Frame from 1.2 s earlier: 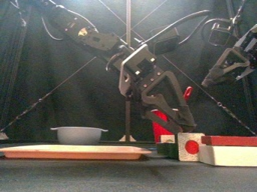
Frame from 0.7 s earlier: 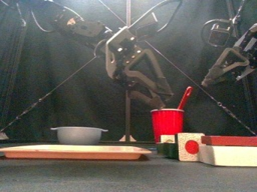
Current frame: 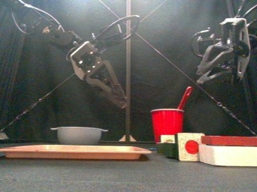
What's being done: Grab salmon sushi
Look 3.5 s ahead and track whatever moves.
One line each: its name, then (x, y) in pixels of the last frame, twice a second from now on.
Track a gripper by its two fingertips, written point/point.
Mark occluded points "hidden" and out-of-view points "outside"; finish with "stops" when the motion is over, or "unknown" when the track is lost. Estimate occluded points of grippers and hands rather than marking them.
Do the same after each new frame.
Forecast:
left gripper: (126, 105)/(123, 108) (102, 107)/(99, 109) (92, 82)/(92, 89) (86, 61)/(89, 75) (84, 64)/(87, 78) (82, 67)/(85, 80) (82, 68)/(85, 81) (81, 68)/(85, 82)
right gripper: (197, 73)/(198, 83) (190, 78)/(194, 87) (195, 80)/(200, 89) (210, 91)/(215, 96) (226, 108)/(221, 110) (239, 127)/(222, 133) (240, 159)/(219, 147) (240, 162)/(224, 153)

